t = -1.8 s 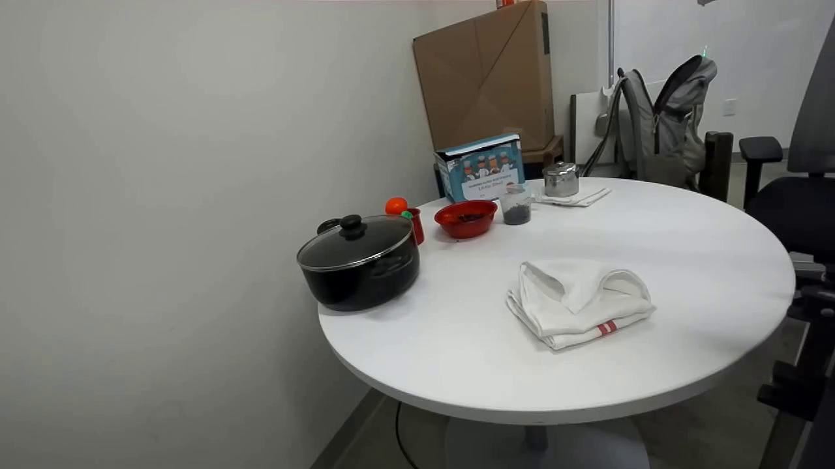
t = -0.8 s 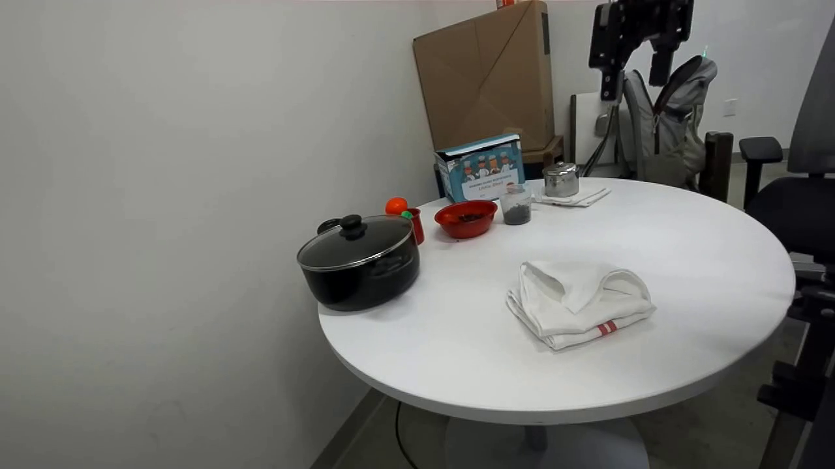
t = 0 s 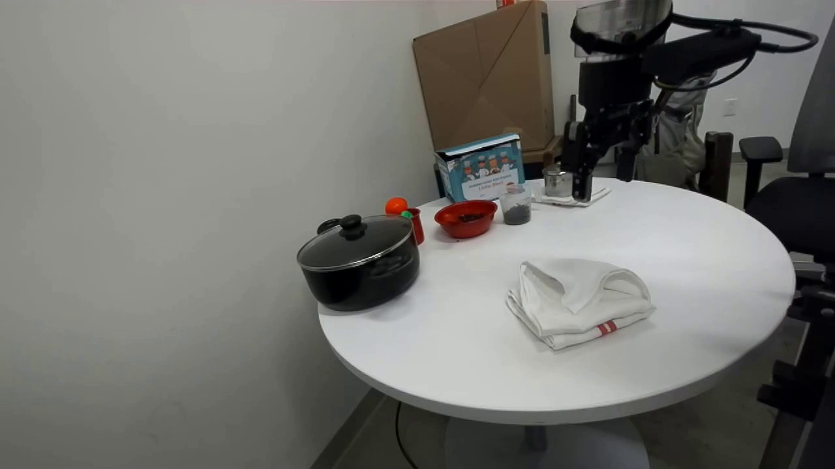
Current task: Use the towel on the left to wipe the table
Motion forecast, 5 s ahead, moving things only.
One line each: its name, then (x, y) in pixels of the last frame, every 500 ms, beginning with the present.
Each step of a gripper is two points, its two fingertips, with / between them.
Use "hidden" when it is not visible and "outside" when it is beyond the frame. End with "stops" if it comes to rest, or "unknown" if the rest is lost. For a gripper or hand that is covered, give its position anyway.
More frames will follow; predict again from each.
white towel with red stripes: (579, 302) (579, 302) (579, 302) (579, 303) (579, 304) (579, 305) (578, 306) (574, 306) (574, 307) (573, 320) (571, 359)
gripper: (621, 180)/(582, 200) (589, 223)/(552, 246) (583, 274)/(545, 300) (578, 301)/(552, 320) (566, 310)/(560, 313) (562, 313)/(559, 315) (561, 314)/(559, 315) (560, 305)/(549, 311) (555, 305)/(551, 308) (555, 315)/(552, 317) (549, 366)/(546, 369)

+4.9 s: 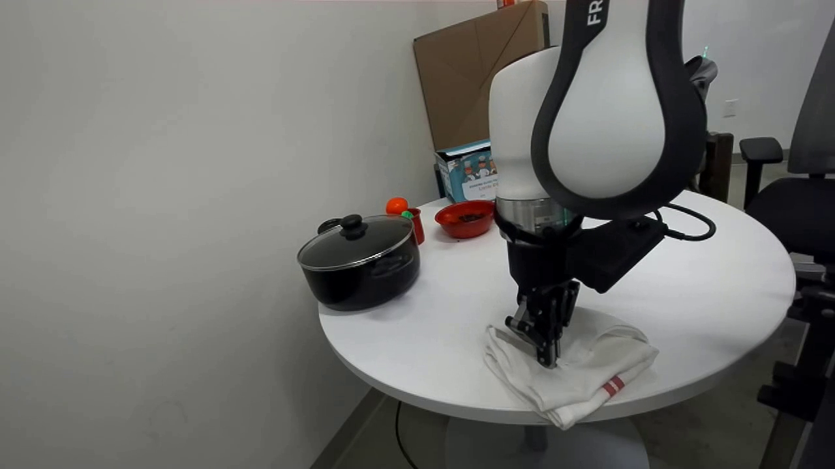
white towel with red stripes: (570, 363) (580, 331) (642, 282) (708, 231) (717, 225) (661, 261) (605, 297) (577, 323) (541, 320) (505, 301) (476, 280)
gripper: (550, 361)/(547, 364) (560, 338)/(557, 340) (616, 267)/(614, 269) (694, 229)/(690, 231) (700, 225)/(696, 227) (625, 255)/(622, 256) (573, 303)/(570, 305) (559, 327)/(555, 329) (533, 327)/(530, 329) (475, 304)/(472, 306) (454, 286)/(451, 288)

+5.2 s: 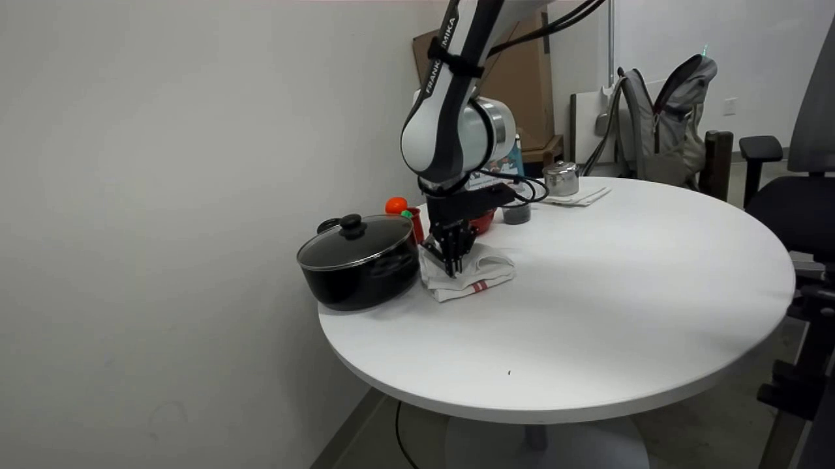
white towel with red stripes: (465, 271) (491, 245) (505, 238) (506, 261) (508, 285) (511, 304) (546, 265) (581, 225) (584, 238) (594, 276) (627, 354)
gripper: (459, 276)/(456, 277) (485, 250)/(482, 251) (498, 243)/(496, 244) (495, 261)/(493, 262) (485, 313)/(482, 315) (500, 309)/(497, 311) (543, 259)/(541, 261) (572, 229)/(570, 230) (573, 230)/(570, 232) (573, 272)/(571, 274) (612, 365)/(610, 368)

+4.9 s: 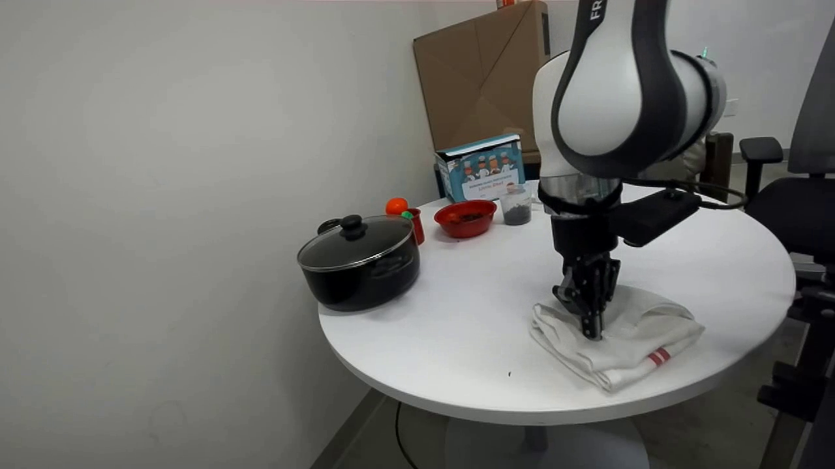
white towel with red stripes: (614, 335) (656, 399) (639, 340) (624, 259) (619, 226) (616, 213) (608, 224) (599, 267) (609, 312) (649, 276) (689, 240)
gripper: (595, 334)/(592, 336) (640, 402)/(638, 405) (619, 341)/(617, 344) (610, 260)/(607, 261) (603, 229)/(600, 230) (608, 214)/(606, 215) (593, 226)/(590, 227) (583, 272)/(580, 273) (585, 318)/(582, 320) (622, 278)/(618, 280) (669, 244)/(665, 245)

